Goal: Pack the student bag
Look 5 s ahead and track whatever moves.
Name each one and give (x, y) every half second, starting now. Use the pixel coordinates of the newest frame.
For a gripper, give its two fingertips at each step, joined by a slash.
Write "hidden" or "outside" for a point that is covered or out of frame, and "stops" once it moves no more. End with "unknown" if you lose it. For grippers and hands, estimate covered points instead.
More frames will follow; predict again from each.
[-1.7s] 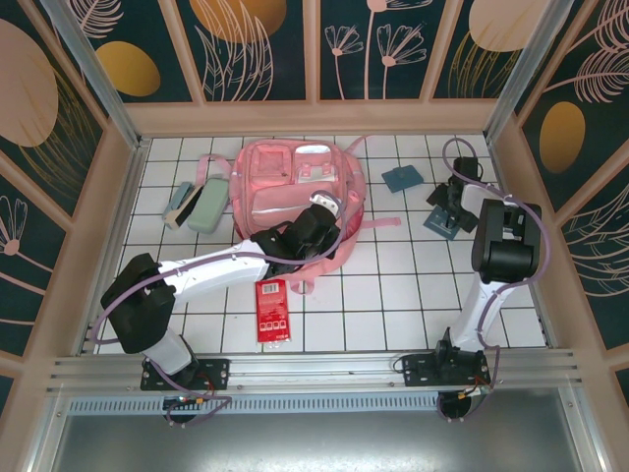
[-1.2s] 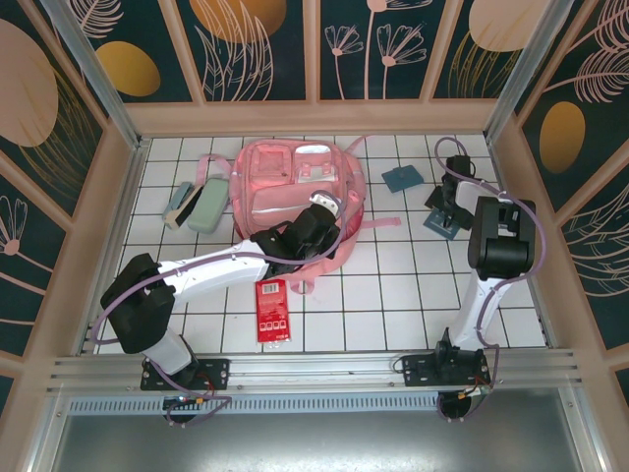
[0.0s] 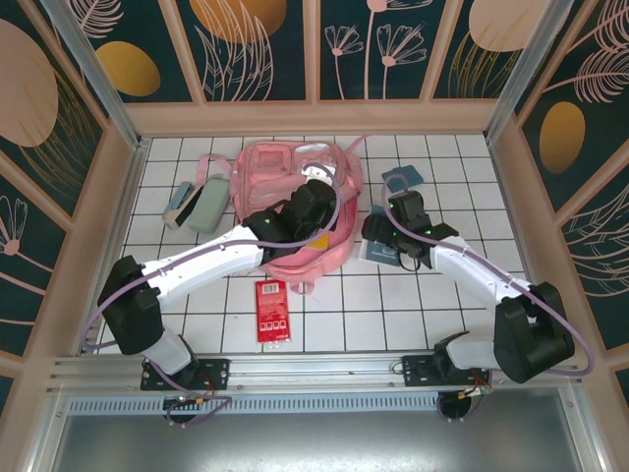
pink backpack: (298, 209) (298, 209) (298, 208) (298, 207) (298, 207) (298, 206) (297, 209) (297, 212) (294, 212) (286, 202) (291, 210)
dark blue notebook: (383, 236) (358, 241) (368, 243) (383, 244) (384, 247) (384, 249) (369, 247) (339, 239) (322, 219) hidden hidden
mint green case: (208, 206) (208, 206) (208, 206) (208, 206) (208, 206) (208, 206) (208, 206) (208, 206) (206, 208) (195, 216) (195, 217)
robot's left gripper: (327, 195)/(327, 195) (329, 174)/(330, 174) (315, 206)/(320, 207) (324, 240)/(334, 246) (327, 243)/(341, 254) (330, 242)/(331, 243) (326, 208)/(327, 209) (329, 186)/(330, 186) (326, 181)/(327, 181) (320, 178)/(321, 178) (328, 185)/(329, 185)
robot's right gripper: (371, 228)/(399, 235) (334, 239)/(362, 242) (359, 234)/(386, 242) (375, 236)/(400, 247) (374, 240)/(399, 250) (373, 240)/(398, 250) (365, 240)/(389, 249) (325, 232)/(349, 239) (305, 205)/(328, 213) (294, 188)/(321, 197) (315, 210)/(342, 218)

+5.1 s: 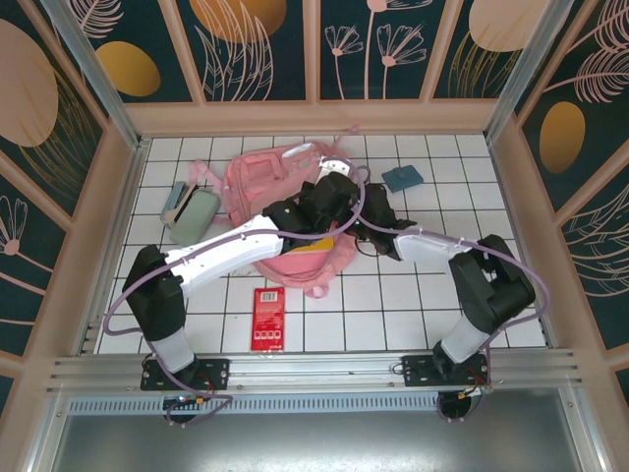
red flat package: (268, 320) (268, 320) (268, 320) (268, 320) (267, 320) (268, 319) (277, 314) (285, 309) (294, 297) (302, 256) (309, 223)
robot's right gripper: (319, 211)/(345, 220) (336, 221)/(358, 227) (316, 271)/(334, 270) (292, 299)/(307, 297) (281, 300)/(291, 300) (272, 301)/(279, 302) (267, 303)/(278, 304) (281, 301)/(281, 301) (307, 283)/(307, 283) (338, 245)/(339, 245) (322, 203)/(322, 204)

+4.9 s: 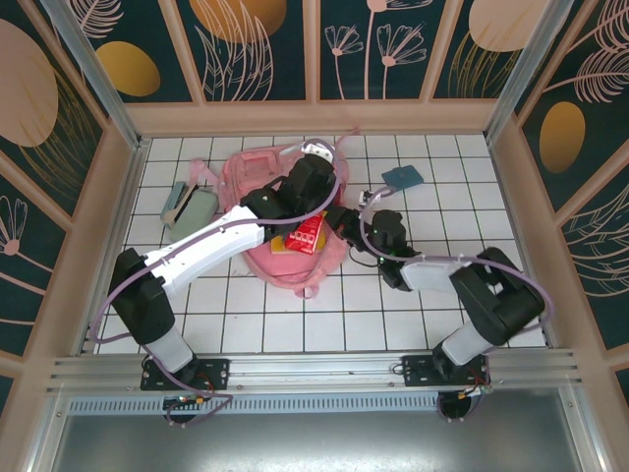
small teal wallet: (402, 178) (402, 178) (402, 178) (402, 178) (402, 178) (402, 178) (402, 178) (401, 177) (397, 175) (393, 181) (388, 192)
robot's left gripper: (323, 177)/(323, 177) (327, 179)/(328, 180) (325, 175)/(326, 175) (325, 176)/(326, 177) (325, 182)/(326, 182) (322, 189)/(323, 190) stops
robot's right gripper: (324, 210)/(324, 210) (321, 184)/(321, 184) (313, 164)/(315, 174) (318, 176)/(323, 188) (336, 203)/(346, 213) (363, 223)/(377, 229) (397, 193)/(418, 208) (401, 176)/(418, 189) (396, 176)/(410, 187) (399, 176)/(399, 176) (400, 186)/(400, 186)

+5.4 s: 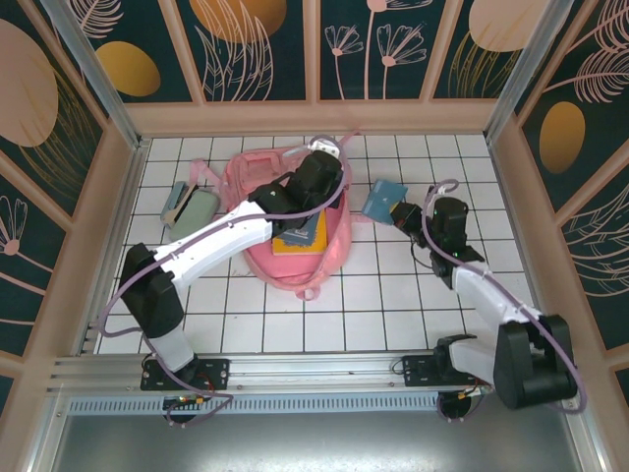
small teal wallet: (384, 202) (341, 218) hidden hidden hidden hidden hidden hidden hidden hidden hidden
mint green case: (195, 217) (195, 217) (195, 217) (195, 217) (195, 217) (195, 217) hidden hidden (195, 217) (198, 217) (209, 214)
robot's left gripper: (328, 175)/(329, 175) (333, 169)/(334, 169) (335, 175)/(336, 175) (334, 181)/(335, 181) (333, 183)/(334, 183) (301, 175)/(325, 178) (208, 194)/(238, 184) (176, 216)/(206, 198) (170, 228)/(199, 210) (183, 226)/(209, 208) (193, 232)/(221, 217)
robot's right gripper: (394, 207)/(394, 207) (340, 237)/(340, 237) (332, 200)/(332, 200) (327, 183)/(331, 190) (336, 202)/(345, 213) (351, 227)/(364, 234) (332, 233)/(347, 235) (320, 234)/(340, 231) (320, 241)/(340, 237) stops

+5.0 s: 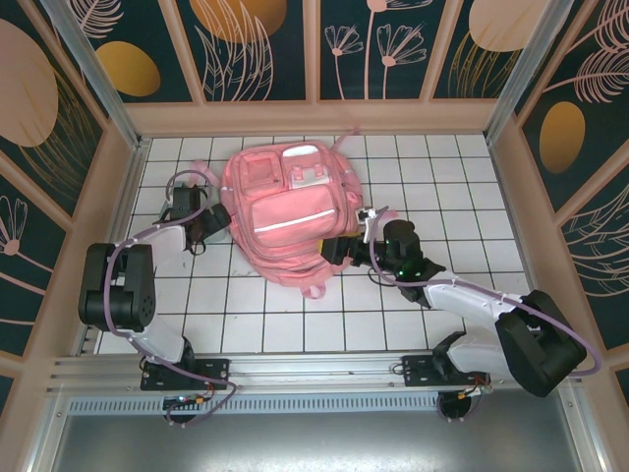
pink backpack: (292, 212) (294, 212) (294, 212) (294, 212) (293, 212) (290, 211) (285, 206) (282, 202) (283, 205) (287, 206) (291, 202)
dark blue notebook: hidden hidden hidden hidden hidden (299, 216) (297, 207) (296, 200) (298, 207) stops
mint green case: (209, 214) (212, 211) (208, 215) (206, 217) (207, 216) (222, 215) (244, 223) (270, 242) (281, 235) hidden hidden
yellow book: hidden hidden hidden hidden hidden (297, 218) (295, 210) (294, 204) (295, 210) stops
robot's left gripper: (193, 233)/(221, 217) (192, 226)/(219, 216) (192, 230)/(214, 220) (191, 232)/(212, 220) (195, 232)/(215, 220) (215, 233)/(236, 225) (234, 237)/(254, 231) (261, 259)/(280, 258) (270, 245)/(290, 243) (250, 224)/(271, 218) (245, 210)/(266, 208)
robot's right gripper: (319, 242)/(339, 238) (319, 243)/(338, 239) (320, 243)/(339, 242) (332, 241)/(350, 245) (335, 244)/(335, 244) (318, 197)/(318, 197) (304, 161)/(304, 161) (301, 158)/(301, 158) (310, 179)/(310, 179) (316, 186)/(316, 186) (319, 187)/(319, 187)

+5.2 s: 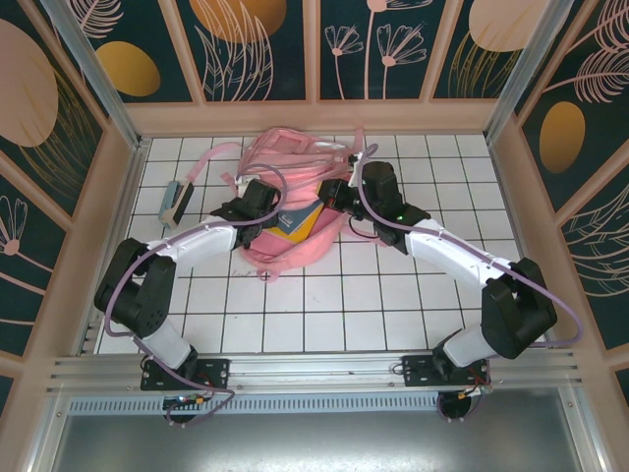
pink backpack: (293, 200) (294, 201) (292, 206) (290, 210) stops
robot's left gripper: (234, 210)/(264, 208) (224, 215)/(255, 211) (243, 230)/(244, 230) (232, 247)/(256, 240) (227, 239)/(257, 229) (183, 211)/(214, 191) (141, 203)/(168, 181) (154, 209)/(174, 192) (171, 208)/(188, 193) (178, 192)/(191, 187) (181, 199)/(192, 195)

